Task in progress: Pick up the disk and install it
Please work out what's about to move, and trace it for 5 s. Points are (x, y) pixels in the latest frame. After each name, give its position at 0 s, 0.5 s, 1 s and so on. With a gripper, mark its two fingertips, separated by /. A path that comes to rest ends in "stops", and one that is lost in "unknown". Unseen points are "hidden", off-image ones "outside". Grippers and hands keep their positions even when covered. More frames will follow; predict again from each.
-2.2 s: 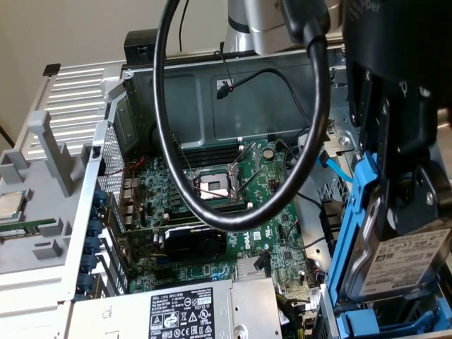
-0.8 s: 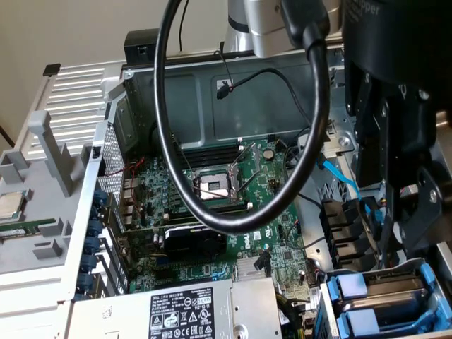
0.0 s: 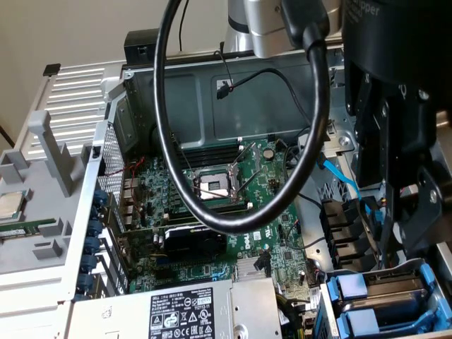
black robot gripper: (368, 186)/(415, 251) (373, 184)/(415, 248) (379, 182)/(416, 246) (384, 180)/(416, 243) (389, 178)/(418, 240) (392, 175)/(420, 237) (392, 172)/(419, 233) (388, 166)/(416, 225) (390, 160)/(418, 218) (396, 155)/(423, 210) (400, 151)/(426, 206)

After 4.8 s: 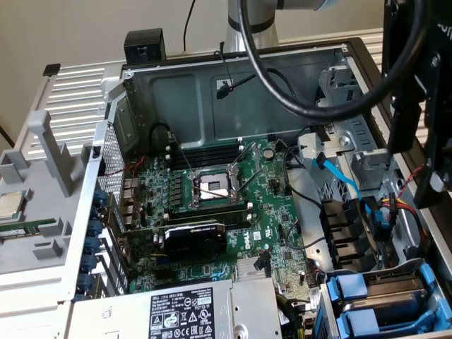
black robot gripper: (399, 151)/(426, 206) (402, 151)/(427, 206) (404, 152)/(429, 207) (407, 152)/(430, 207) (410, 153)/(432, 208) (413, 154)/(433, 209) (417, 154)/(436, 208) (419, 154)/(438, 206) (422, 153)/(441, 205) (421, 154)/(438, 204) (418, 155)/(434, 203)

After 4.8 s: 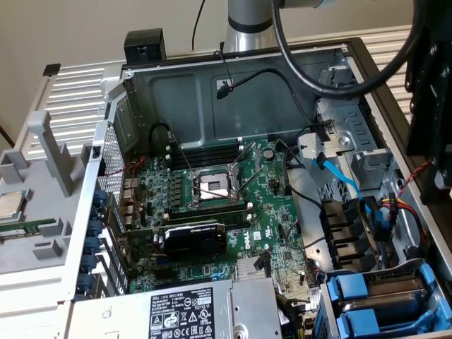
black robot gripper: (419, 154)/(435, 203) (416, 156)/(433, 204) (414, 159)/(430, 205) (413, 160)/(428, 207) (411, 165)/(424, 211) (407, 172)/(420, 218) (403, 177)/(415, 223) (400, 181)/(411, 227) (398, 183)/(409, 229) (396, 184)/(406, 230) (394, 185)/(403, 232)

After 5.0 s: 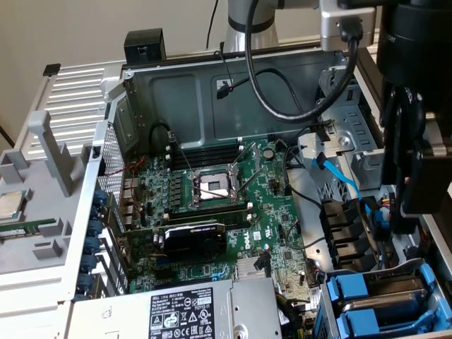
black robot gripper: (394, 185)/(403, 232) (393, 188)/(401, 235) (392, 190)/(399, 238) (391, 192)/(398, 240) (392, 192)/(399, 241) (391, 193)/(397, 242) (391, 195)/(395, 242) (391, 198)/(394, 242) (392, 200)/(395, 241) stops

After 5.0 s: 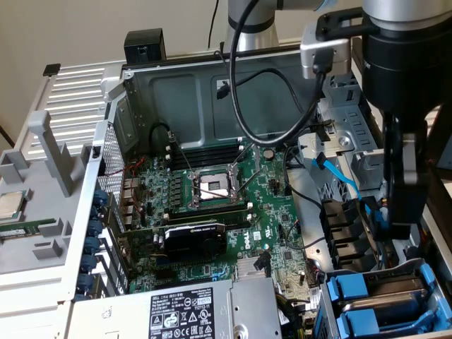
black robot gripper: (395, 201)/(398, 239) (392, 204)/(395, 239) (390, 206)/(393, 238) (389, 206)/(391, 235) (386, 206)/(387, 234) (383, 206)/(384, 233) (381, 206)/(382, 234) (381, 207)/(383, 234) (381, 209)/(384, 235) (381, 211)/(385, 237) (381, 212)/(385, 238)

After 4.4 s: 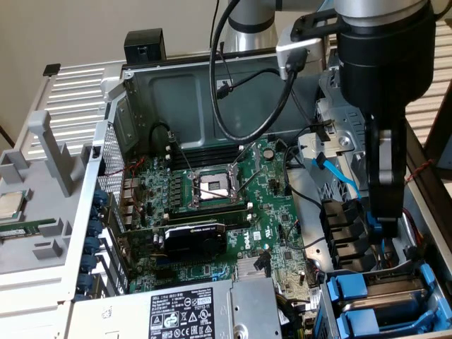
black robot gripper: (381, 210)/(385, 237) (381, 212)/(385, 238) (380, 214)/(384, 239) (379, 215)/(384, 239) (379, 217)/(384, 240) (378, 215)/(383, 242) (377, 210)/(383, 246) (379, 206)/(385, 243) (384, 193)/(391, 231) (392, 174)/(400, 215) (406, 154)/(414, 197)

